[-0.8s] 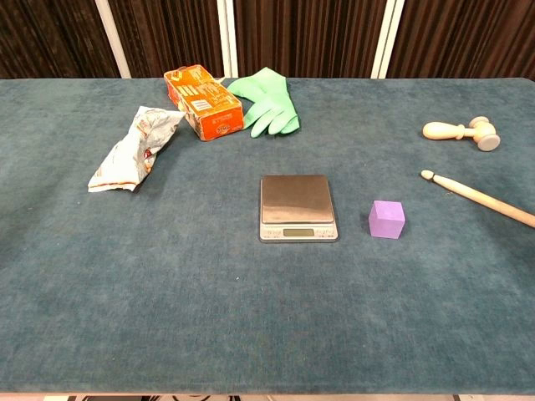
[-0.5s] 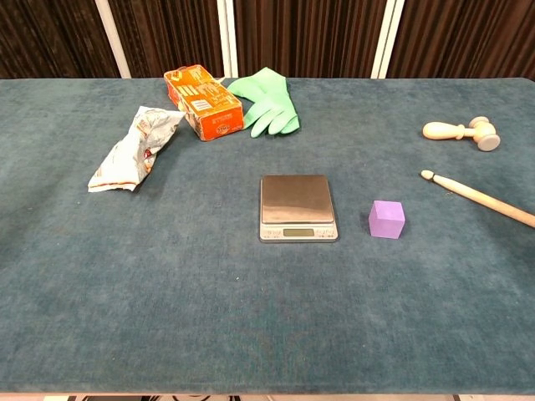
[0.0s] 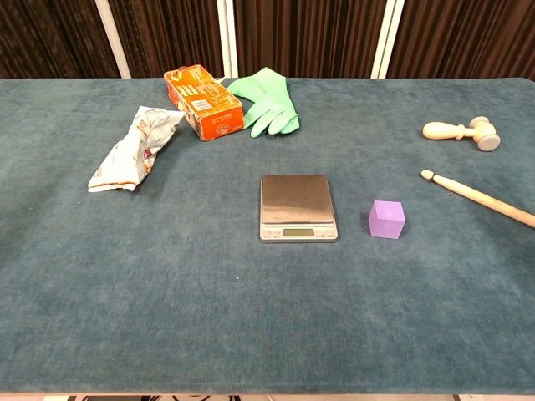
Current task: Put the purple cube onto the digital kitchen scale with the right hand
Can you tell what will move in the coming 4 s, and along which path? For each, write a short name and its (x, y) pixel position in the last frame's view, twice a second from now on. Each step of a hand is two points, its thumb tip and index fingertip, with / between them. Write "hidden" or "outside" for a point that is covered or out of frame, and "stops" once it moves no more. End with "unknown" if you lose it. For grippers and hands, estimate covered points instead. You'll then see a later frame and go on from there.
purple cube: (386, 219) (386, 219) (386, 219) (386, 219) (386, 220) (371, 205) (332, 184) (306, 195) (306, 195)
right robot hand: outside (533, 212)/(495, 126) (443, 224)/(408, 159) (401, 226)/(381, 190) (394, 227)/(381, 201) (377, 213)/(368, 188) (337, 193)/(329, 167) (313, 202)/(293, 152) (376, 161)/(346, 72)

